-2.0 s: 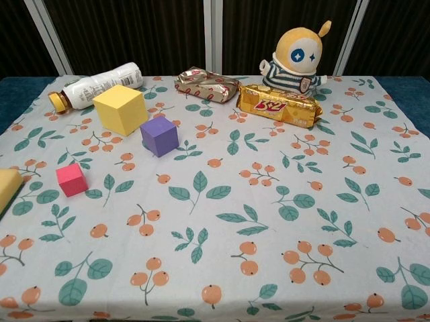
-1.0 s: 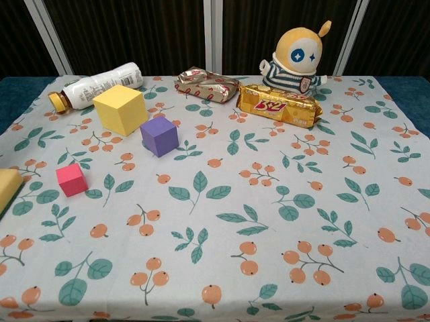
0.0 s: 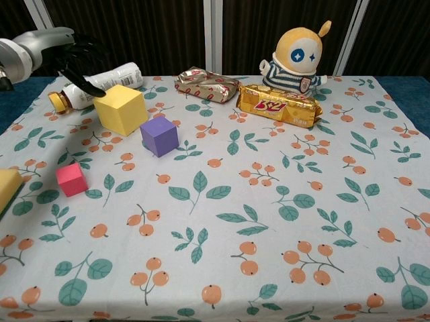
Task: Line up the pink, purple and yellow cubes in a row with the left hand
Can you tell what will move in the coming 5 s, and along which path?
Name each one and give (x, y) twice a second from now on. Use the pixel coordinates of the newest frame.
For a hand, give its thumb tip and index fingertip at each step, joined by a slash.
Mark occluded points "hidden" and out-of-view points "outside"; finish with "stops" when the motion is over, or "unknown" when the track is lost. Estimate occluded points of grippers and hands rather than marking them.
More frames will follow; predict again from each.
yellow cube: (121, 109) (121, 109) (121, 110) (129, 85) (189, 93) (212, 116) (208, 128) (202, 129) stops
black and silver robot hand: (104, 95)/(107, 59) (119, 108)/(117, 72) (127, 112)/(125, 84) (134, 88)/(136, 61) (185, 101)/(202, 67) (207, 126)/(227, 96) (203, 138)/(227, 109) (191, 132)/(225, 91) (162, 133)/(191, 85) (147, 138)/(157, 93) (164, 138)/(161, 108)

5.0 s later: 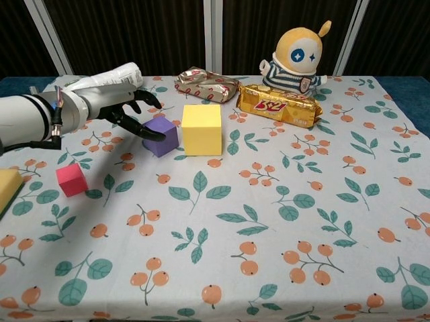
purple cube: (159, 136) (159, 136) (146, 130) (133, 132) (130, 134) (136, 129) (153, 125) (166, 130) (171, 132) stops
black and silver robot hand: (164, 138)/(161, 108) (163, 145)/(162, 111) (143, 146)/(147, 110) (136, 143)/(143, 114) (122, 145)/(132, 115) (128, 139)/(135, 111) (145, 135)/(153, 106) (159, 140)/(168, 111) (164, 142)/(173, 114) (167, 142)/(179, 115) (159, 138)/(177, 104)

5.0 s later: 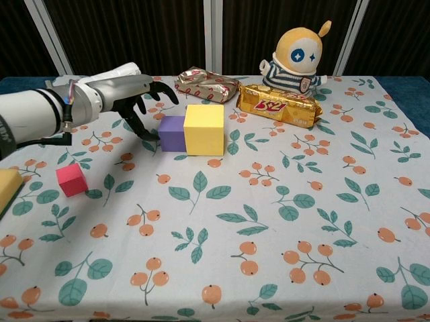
pink cube: (72, 180) (72, 180) (72, 180) (72, 180) (72, 180) (77, 177) (80, 179) (81, 179) (79, 178) (91, 139) (120, 128)
black and silver robot hand: (159, 138)/(177, 103) (130, 140)/(150, 97) (97, 156)/(121, 119) (53, 185)/(83, 144) (47, 192)/(85, 154) (63, 185)/(96, 151) (72, 185)/(99, 154) (71, 186)/(91, 162) (74, 188)/(85, 166) (88, 146)/(95, 125) (118, 134)/(123, 115)

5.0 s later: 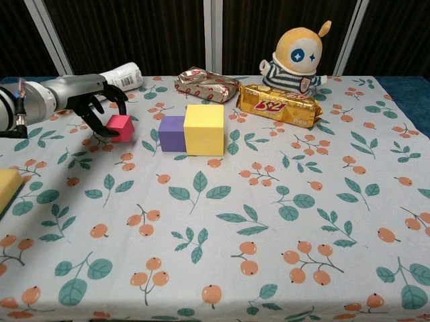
pink cube: (120, 128) (136, 128) (141, 132) (143, 134) (144, 135) (144, 135) (145, 135) (146, 135) (146, 134) (156, 134) (157, 135)
black and silver robot hand: (118, 134)/(123, 115) (135, 133)/(138, 115) (139, 137)/(144, 119) (142, 139)/(146, 121) (143, 140)/(151, 121) (134, 139)/(149, 109) (127, 142)/(142, 102) (133, 139)/(147, 99) (132, 137)/(146, 97) (145, 136)/(159, 97) (142, 136)/(155, 97)

